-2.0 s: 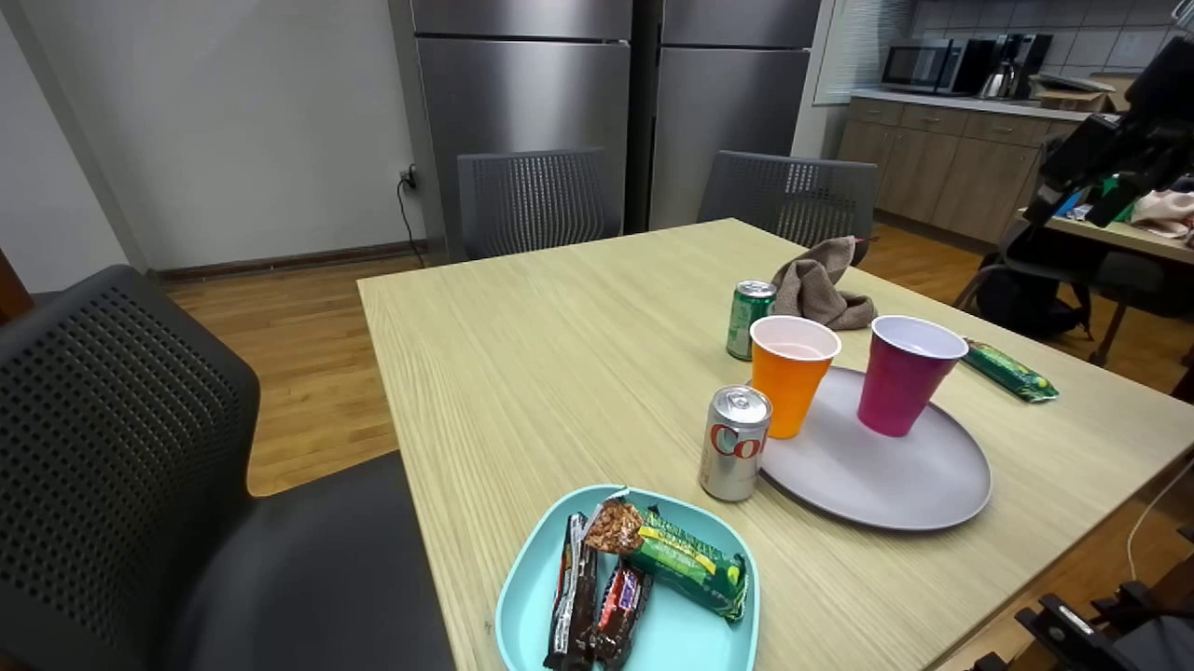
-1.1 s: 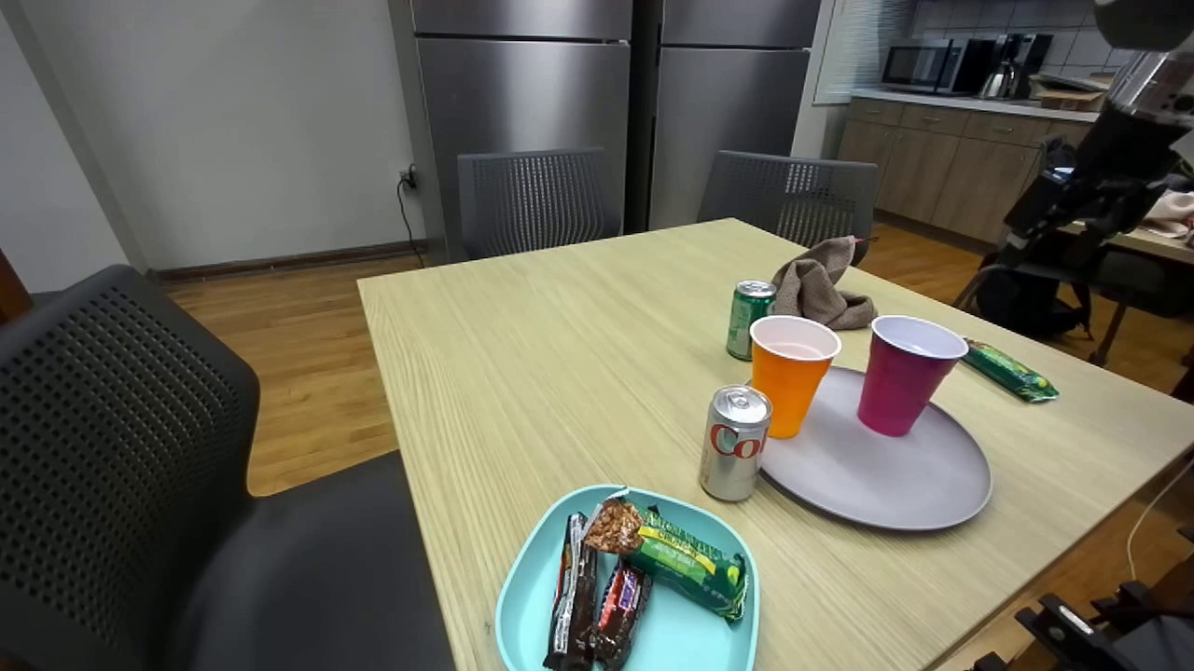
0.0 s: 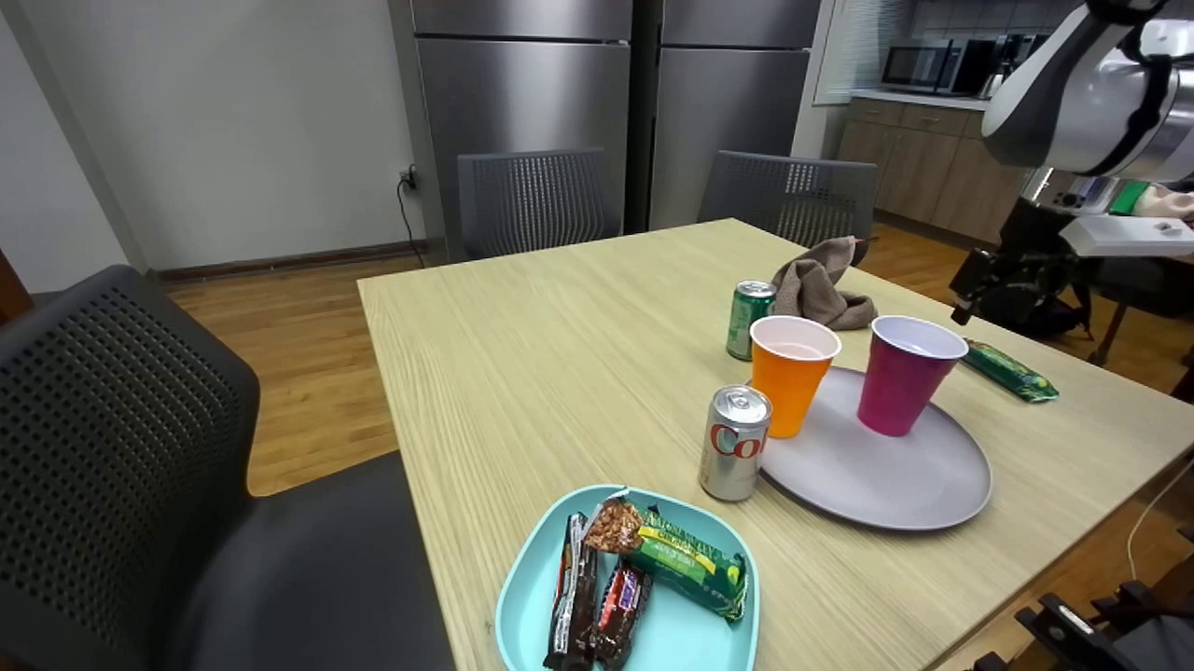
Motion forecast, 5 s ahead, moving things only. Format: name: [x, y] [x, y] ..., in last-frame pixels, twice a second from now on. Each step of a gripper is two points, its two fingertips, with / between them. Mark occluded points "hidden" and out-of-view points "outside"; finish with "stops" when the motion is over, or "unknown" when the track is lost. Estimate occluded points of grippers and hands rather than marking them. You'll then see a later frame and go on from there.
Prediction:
green granola bar: [1009, 371] [1009, 371] [1009, 371] [1010, 371] [1013, 367] [1010, 346] [1022, 309] [1022, 259] [987, 235] [935, 247] [901, 281]
gripper: [1013, 318]/[963, 324] [1024, 344]/[977, 352] [1029, 353]/[983, 363] [1014, 361]/[988, 368] [1007, 363]/[991, 367] [1010, 343]/[994, 347] [1021, 304]/[1004, 308] [1021, 254]/[1005, 258] [985, 228]/[971, 234] [930, 238]/[921, 245] [893, 271]/[889, 280]

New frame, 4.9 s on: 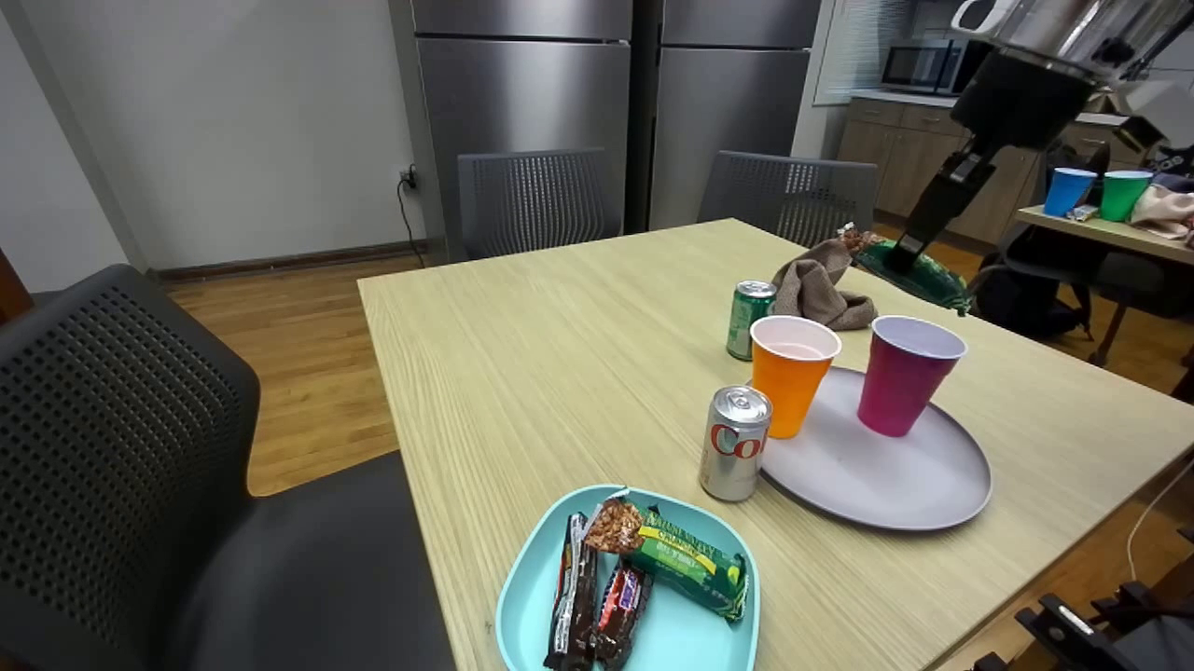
green granola bar: [907, 270] [884, 310] [842, 334] [811, 371] [791, 425] [776, 503] [767, 559] [734, 588] [685, 598] [659, 603] [649, 605]
gripper: [901, 261]/[895, 270] [875, 300]/[874, 312] [830, 319]/[830, 334] [799, 352]/[797, 371] [781, 404]/[778, 427] [761, 486]/[757, 516] [756, 542]/[750, 575] [729, 562]/[722, 594] [675, 571]/[663, 601] [647, 571]/[635, 601] [646, 533]/[624, 600]

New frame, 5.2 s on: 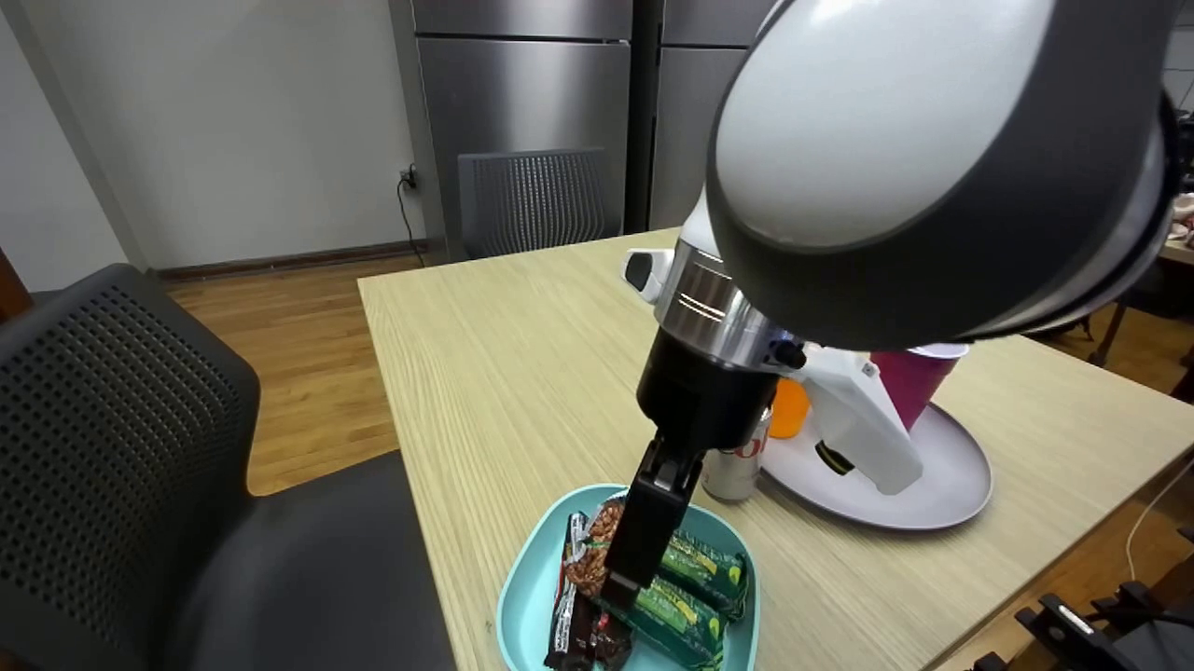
gripper: [647, 515]/[621, 597] [662, 470]/[637, 549] [677, 418]/[654, 497] [684, 347]/[656, 418] [776, 257]/[758, 314] [860, 206]/[846, 257] [920, 191]/[899, 229] [943, 187]/[916, 213] stops

